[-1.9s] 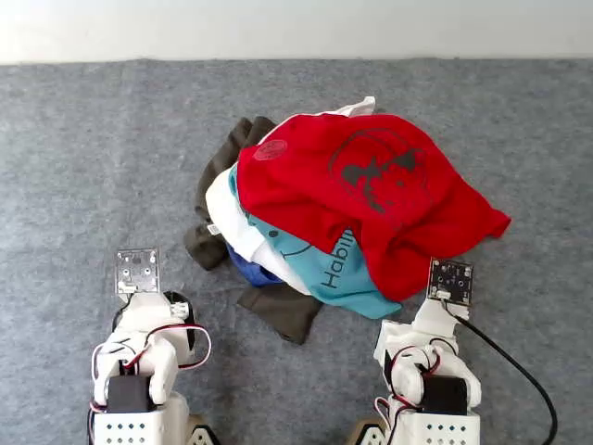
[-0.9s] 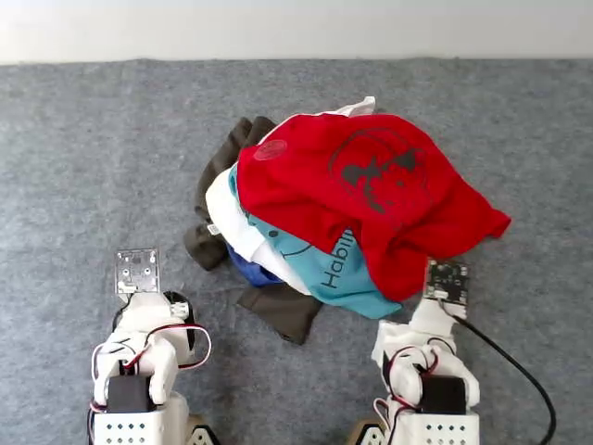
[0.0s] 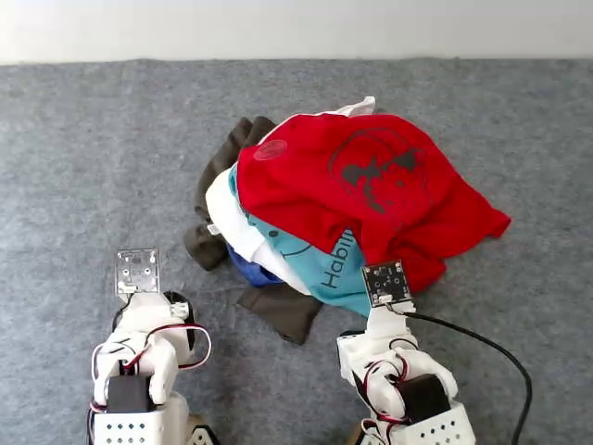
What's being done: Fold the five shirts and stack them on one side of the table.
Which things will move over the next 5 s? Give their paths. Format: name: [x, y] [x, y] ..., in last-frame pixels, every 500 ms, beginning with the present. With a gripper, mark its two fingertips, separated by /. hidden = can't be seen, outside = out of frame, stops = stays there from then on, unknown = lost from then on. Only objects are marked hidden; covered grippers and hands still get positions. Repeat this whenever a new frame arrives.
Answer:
red shirt: [369, 192] [369, 192] [369, 192] [369, 192] [369, 192] [369, 192] [370, 190] [385, 192] [438, 216] [468, 240] [453, 257]
left gripper: [163, 313]/[170, 313] [163, 313]/[170, 313] [163, 313]/[170, 313] [163, 313]/[170, 313] [163, 313]/[170, 313] [163, 313]/[170, 313] [163, 313]/[170, 313] [149, 315]/[156, 316] [109, 281]/[120, 283] [129, 237]/[150, 244] [247, 191]/[286, 210]
right gripper: [364, 339]/[357, 340] [386, 326]/[374, 325] [419, 276]/[381, 273] [409, 258]/[368, 261] [379, 211]/[337, 220] [347, 204]/[313, 220] [347, 197]/[334, 204] [368, 167]/[360, 171] [445, 181]/[438, 182] [486, 220]/[479, 220] [452, 281]/[445, 280]

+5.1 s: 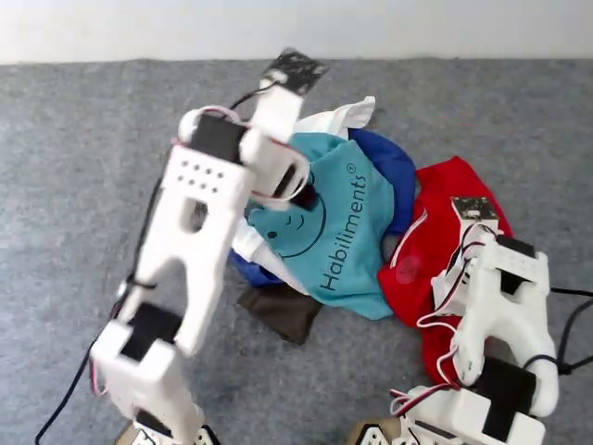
teal shirt: [321, 217] [317, 213] [313, 208] [249, 222] [97, 261] [64, 274] [60, 281] [57, 286] stops
white shirt: [287, 193] [284, 189] [281, 186] [242, 201] [150, 244] [121, 262] [108, 274] [100, 282] stops
royal blue shirt: [315, 198] [315, 197] [315, 196] [315, 194] [315, 191] [315, 191] [315, 191] [313, 188] [264, 175] [107, 175] [83, 272]
dark olive shirt: [271, 227] [271, 227] [271, 227] [271, 227] [271, 227] [271, 227] [271, 227] [267, 226] [223, 214] [109, 230] [91, 339]
left gripper: [271, 182]/[313, 203] [270, 185]/[299, 199] [270, 188]/[285, 195] [270, 190]/[277, 193] outside outside outside [265, 213]/[281, 218] [212, 185]/[220, 187] [82, 187]/[90, 186] [47, 296]/[52, 290]

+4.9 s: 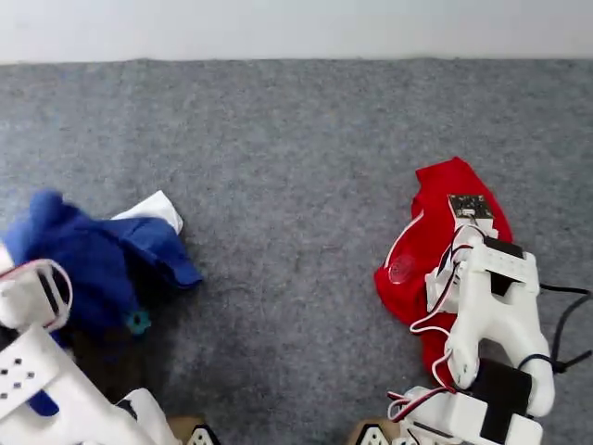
red shirt: [448, 261] [448, 261] [448, 261] [448, 261] [448, 261] [448, 261] [448, 261] [444, 260] [407, 246] [298, 204] [358, 229]
royal blue shirt: [83, 273] [80, 266] [76, 258] [69, 227] [61, 190] [57, 189] stops
dark olive shirt: [93, 341] [86, 332] [79, 323] [80, 286] [85, 242] [89, 244] [81, 243] [56, 212] [53, 211] [63, 225] [80, 237]
left gripper: [48, 299]/[54, 293] [40, 282]/[46, 277] [31, 265]/[38, 260] [22, 223]/[35, 209] [15, 180]/[43, 157] [53, 243]/[95, 226] [82, 266]/[105, 258] [45, 217]/[52, 212] [28, 207]/[41, 200] [49, 209]/[83, 195] [120, 241]/[170, 239]
right gripper: [440, 292]/[434, 291] [440, 292]/[434, 291] [440, 292]/[434, 291] [440, 292]/[434, 291] [440, 292]/[434, 291] [440, 292]/[434, 291] [440, 292]/[434, 291] [432, 284]/[425, 284] [384, 237]/[378, 242] [316, 170]/[309, 174] [417, 217]/[411, 222]

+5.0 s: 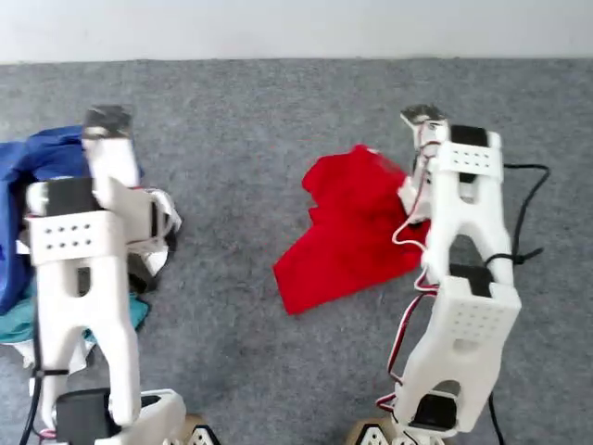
red shirt: [358, 229] [361, 235] [361, 235] [361, 236] [361, 236] [350, 220] [306, 225] [279, 242] [277, 252] [274, 262] [276, 262]
left gripper: [120, 241]/[170, 239] [271, 232]/[305, 255] [286, 258]/[310, 278] [285, 268]/[303, 286] [284, 279]/[295, 291] [262, 252]/[266, 258] [181, 224]/[185, 229] [134, 240]/[138, 245] [128, 274]/[133, 279] [122, 308]/[127, 312] [124, 309]/[129, 313]
right gripper: [417, 217]/[411, 222] [462, 230]/[448, 243] [477, 224]/[460, 238] [477, 224]/[460, 238] [477, 224]/[460, 238] [474, 189]/[454, 199] [400, 177]/[377, 188] [352, 196]/[330, 210] [351, 214]/[331, 230] [350, 233]/[332, 250] [355, 235]/[336, 252]

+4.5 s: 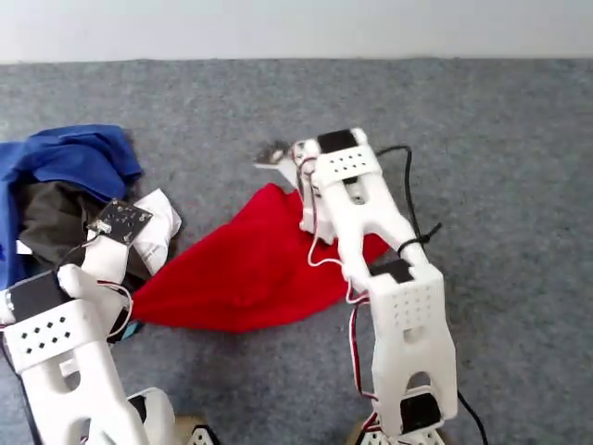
red shirt: [274, 262] [276, 262] [277, 262] [278, 261] [278, 261] [278, 261] [268, 254] [262, 255] [258, 258] [253, 261] [253, 261]
left gripper: [122, 308]/[127, 312] [124, 309]/[129, 313] [125, 310]/[130, 314] [127, 311]/[132, 315] [127, 311]/[132, 315] [126, 308]/[131, 313] [105, 280]/[111, 283] [104, 273]/[110, 276] [109, 273]/[115, 276] [114, 273]/[120, 276] [114, 273]/[120, 276]
right gripper: [350, 233]/[332, 250] [355, 235]/[336, 252] [360, 237]/[340, 253] [365, 239]/[344, 254] [366, 240]/[345, 254] [365, 225]/[345, 238] [377, 185]/[353, 199] [365, 195]/[341, 208] [347, 218]/[323, 231] [328, 242]/[306, 254] [326, 242]/[306, 254]

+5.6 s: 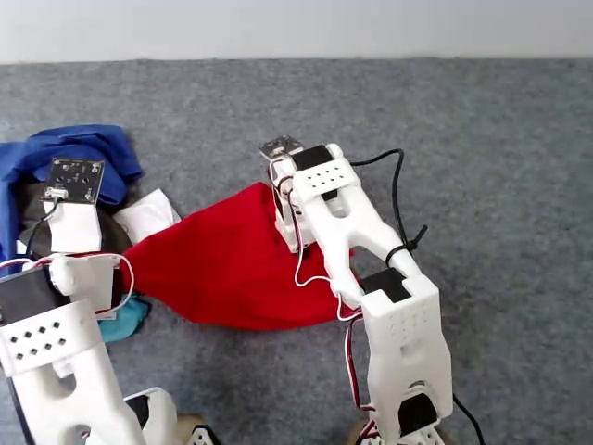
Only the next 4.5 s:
red shirt: [253, 261] [253, 261] [253, 261] [253, 261] [271, 242] [329, 209] [398, 172] [338, 223] [320, 232] [316, 238]
left gripper: [114, 273]/[120, 276] [114, 273]/[120, 276] [114, 273]/[120, 276] [114, 273]/[120, 276] [129, 254]/[136, 256] [137, 175]/[145, 180] [142, 82]/[152, 89] [173, 140]/[180, 144] [174, 184]/[181, 185] [166, 198]/[173, 199]
right gripper: [324, 242]/[306, 253] [321, 247]/[307, 256] [318, 252]/[308, 259] [314, 258]/[309, 262] [347, 205]/[340, 209] [459, 156]/[451, 159] [591, 108]/[582, 110] [493, 184]/[485, 182] [447, 191]/[440, 189] [433, 237]/[427, 240]

